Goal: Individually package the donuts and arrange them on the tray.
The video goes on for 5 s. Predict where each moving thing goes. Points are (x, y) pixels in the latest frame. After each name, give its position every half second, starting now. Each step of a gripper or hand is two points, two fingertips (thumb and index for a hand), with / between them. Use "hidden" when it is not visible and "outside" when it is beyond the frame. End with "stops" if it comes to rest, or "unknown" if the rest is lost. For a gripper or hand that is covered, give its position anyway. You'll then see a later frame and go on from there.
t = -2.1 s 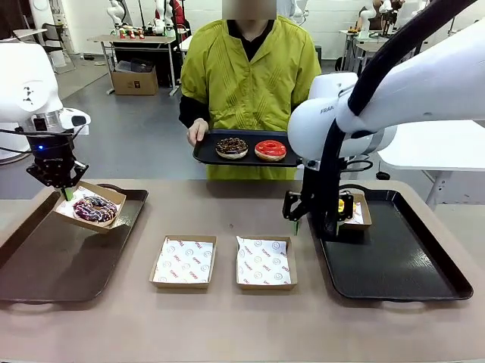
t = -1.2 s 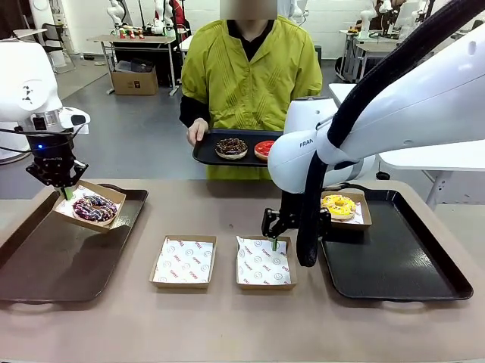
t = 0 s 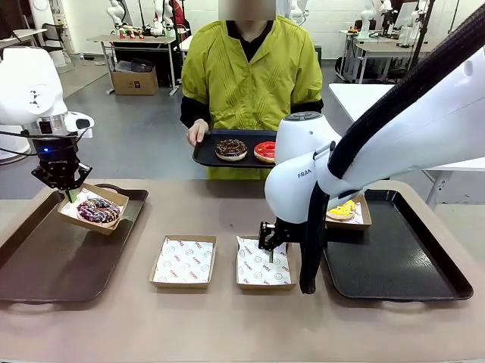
chocolate donut with white drizzle: (99, 212) (105, 209) (111, 209) stops
red glazed donut: (270, 152) (271, 152) (270, 152) (269, 152) (268, 153) (267, 152) (267, 152) (265, 151) (264, 150) (263, 145) (262, 135)
paper-lined cardboard box: (93, 209) (99, 206) (107, 207) (107, 209) stops
paper-lined cardboard box: (266, 262) (266, 262) (266, 262) (266, 262) (266, 262) (273, 255) (281, 247) (298, 221) (316, 189) (322, 176) (321, 175)
hand on the left: (199, 141)/(195, 147) (200, 141)/(196, 147) (199, 141)/(195, 147) (199, 141)/(194, 147) (198, 142)/(193, 147) (197, 142)/(192, 147) (196, 142)/(192, 147) (194, 140)/(189, 149) (221, 136)/(225, 141) (252, 135)/(267, 131) (256, 135)/(274, 131)
robot's left gripper: (72, 200)/(72, 200) (78, 197)/(78, 197) (86, 199)/(86, 199) (101, 198)/(75, 198) (103, 196)/(72, 196) (104, 195)/(71, 195) (105, 191)/(73, 195) (55, 171)/(34, 191) outside outside outside
robot's right gripper: (309, 261)/(272, 261) (310, 263)/(273, 261) (310, 262)/(273, 260) (296, 264)/(287, 263) (292, 264)/(292, 264) (292, 264)/(292, 264) (296, 261)/(296, 261) (326, 214)/(325, 214) (346, 178)/(345, 178) (345, 175)/(345, 175) (345, 172)/(345, 172)

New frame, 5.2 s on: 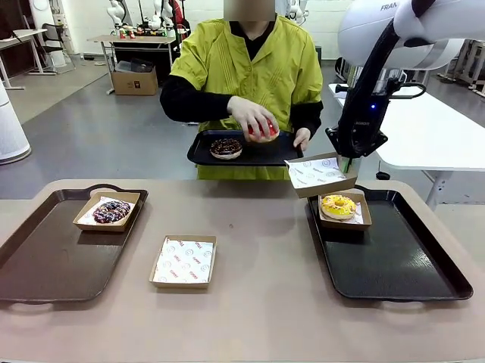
red glazed donut: (262, 132) (299, 147) (316, 174) (316, 174) (337, 181) (358, 188) (380, 195) (388, 209) (395, 223) (399, 225) (399, 225)
chocolate donut with sprinkles: (226, 149) (231, 150) (234, 152) (230, 152) (223, 153) (216, 153) (208, 154) (218, 151) (227, 149) (232, 147) (230, 147)
paper-lined cardboard box: (321, 175) (321, 175) (322, 177) (321, 177) (345, 184) (368, 191) (392, 198) (399, 211) (406, 225) (409, 228) (409, 228)
small black serving tray: (246, 148) (250, 149) (252, 151) (249, 151) (242, 152) (235, 152) (228, 153) (237, 151) (246, 149) (251, 147) (250, 147)
hand on the left: (257, 135)/(277, 131) (294, 147)/(318, 142) (311, 169)/(333, 171) (249, 121)/(268, 116) (224, 130)/(235, 129) (199, 139)/(203, 141) (174, 147)/(170, 154) (183, 145)/(179, 151) (192, 142)/(189, 149) (198, 140)/(194, 147) (197, 140)/(193, 146)
hand on the right: (295, 145)/(302, 150) (299, 144)/(306, 150) (301, 142)/(308, 149) (298, 147)/(305, 150) (291, 147)/(299, 152) (285, 148)/(292, 153) (278, 148)/(286, 154) (287, 147)/(294, 152) (295, 146)/(303, 151) (299, 144)/(307, 149) (298, 144)/(306, 149)
robot's left gripper: outside outside outside outside outside (2, 155)/outside (61, 143)/(33, 170) (122, 188)/(86, 198) (153, 229)/(116, 229) (165, 237)/(127, 236) (164, 234)/(126, 234)
robot's right gripper: (345, 172)/(345, 172) (345, 172)/(345, 172) (345, 172)/(345, 172) (345, 172)/(345, 172) (345, 172)/(345, 172) (356, 171)/(356, 171) (421, 191)/(420, 191) (438, 214)/(438, 214) (436, 229)/(435, 229) stops

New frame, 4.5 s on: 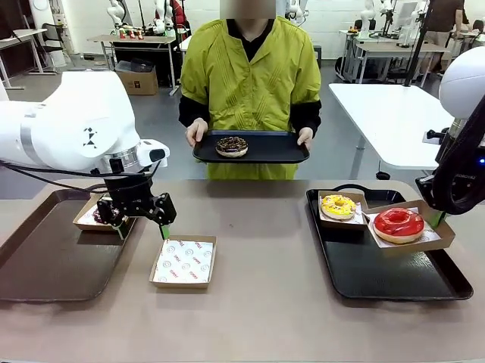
red glazed donut: (399, 225) (399, 225) (396, 231) (395, 238) (393, 246) (392, 248) (391, 250) (391, 253) stops
paper-lined cardboard box: (409, 228) (409, 228) (407, 233) (404, 240) (401, 247) (400, 250) (399, 252) (399, 256) stops
paper-lined cardboard box: (184, 262) (184, 262) (184, 262) (184, 262) (184, 262) (184, 262) (184, 262) (184, 262) (184, 262) (191, 246) (199, 226)
robot's left gripper: (165, 237)/(127, 236) (164, 234)/(126, 234) (175, 241)/(137, 240) (180, 251)/(142, 249) (175, 257)/(137, 255) (170, 260)/(132, 260) (170, 262)/(133, 262) (158, 266)/(152, 266) (163, 263)/(150, 263) (158, 261)/(158, 261) (164, 253)/(164, 253)
robot's right gripper: (435, 225)/(435, 225) (435, 226)/(435, 225) (432, 231)/(432, 231) (430, 240)/(430, 240) (426, 247)/(426, 247) (423, 251)/(423, 251) (422, 253)/(422, 253) (441, 257)/(408, 250) (446, 256)/(408, 248) (448, 255)/(408, 246) (458, 246)/(417, 234)

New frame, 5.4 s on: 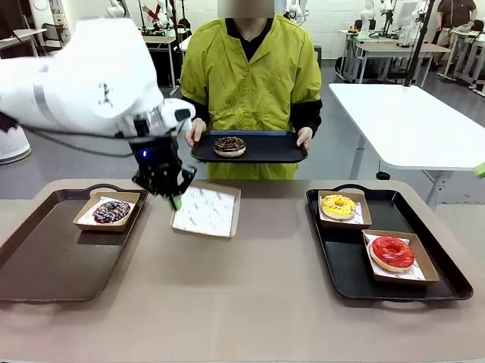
chocolate donut with sprinkles: (230, 147) (229, 147) (227, 146) (227, 148) (229, 118) (226, 160) (213, 178) (213, 178) (172, 182) (68, 222) (47, 239)
paper-lined cardboard box: (206, 210) (211, 179) (211, 175) (213, 175) (213, 175) (213, 175) (212, 178) (212, 178) (166, 180) (58, 218) (39, 236)
small black serving tray: (249, 147) (249, 147) (246, 146) (246, 148) (247, 147) (250, 147) (249, 149) (244, 152) (228, 154) (226, 157) (232, 156)
hand on the left: (196, 141)/(192, 147) (196, 132)/(192, 141) (212, 141)/(232, 137) (218, 150)/(241, 152) (217, 123)/(244, 118) (206, 166)/(242, 163) (192, 173)/(204, 181) (191, 145)/(187, 151) (174, 146)/(170, 152) (171, 149)/(166, 156) (174, 150)/(172, 158)
hand on the right: (298, 144)/(305, 150) (298, 144)/(305, 149) (295, 144)/(302, 150) (295, 146)/(302, 151) (296, 145)/(303, 150) (297, 145)/(305, 150) (296, 147)/(304, 151) (292, 150)/(299, 154) (278, 152)/(286, 157) (276, 153)/(283, 157) (280, 150)/(288, 154)
robot's left gripper: (177, 211)/(176, 211) (183, 176)/(183, 176) (183, 171)/(183, 171) (186, 171)/(185, 171) (186, 171)/(185, 171) (186, 171)/(185, 171) (186, 171)/(185, 171) (186, 171)/(185, 171) (138, 172)/(138, 172) (27, 207)/(27, 207) (1, 226)/(1, 226)
robot's right gripper: outside/(473, 180) outside outside outside stops

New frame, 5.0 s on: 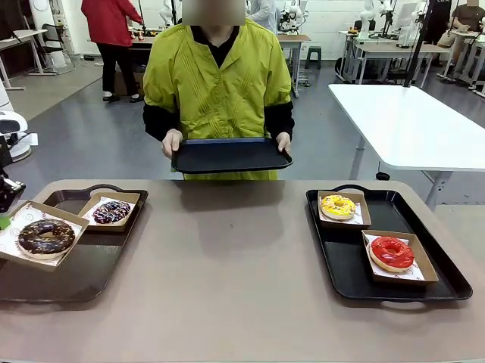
chocolate donut with sprinkles: (47, 239) (45, 240) (55, 251) (63, 255) (66, 255) (66, 256) stops
paper-lined cardboard box: (39, 236) (38, 237) (47, 248) (54, 252) (58, 252) (58, 255) (59, 257) stops
small black serving tray: (232, 156) (271, 146) (302, 126) (335, 116) (363, 118) (382, 126) (402, 133) (414, 138) stops
hand on the left: (174, 150)/(172, 158) (221, 147)/(220, 156) (276, 132)/(278, 139) (330, 127)/(330, 133) (370, 131)/(369, 137) (390, 138)/(392, 145) (411, 145)/(416, 154) (423, 150)/(430, 159) stops
hand on the right: (280, 150)/(288, 154) (306, 135)/(303, 136) (319, 114)/(313, 116) (333, 101)/(326, 105) (348, 101)/(343, 104) (362, 109)/(363, 108) (376, 118)/(382, 112) (385, 122)/(393, 115) stops
robot's left gripper: (1, 226)/(1, 226) (1, 226)/(0, 226) (9, 235)/(9, 235) (24, 244)/(23, 244) (28, 244)/(27, 244) (41, 244)/(16, 242) (40, 240)/(13, 239) (44, 229)/(8, 231) outside outside outside

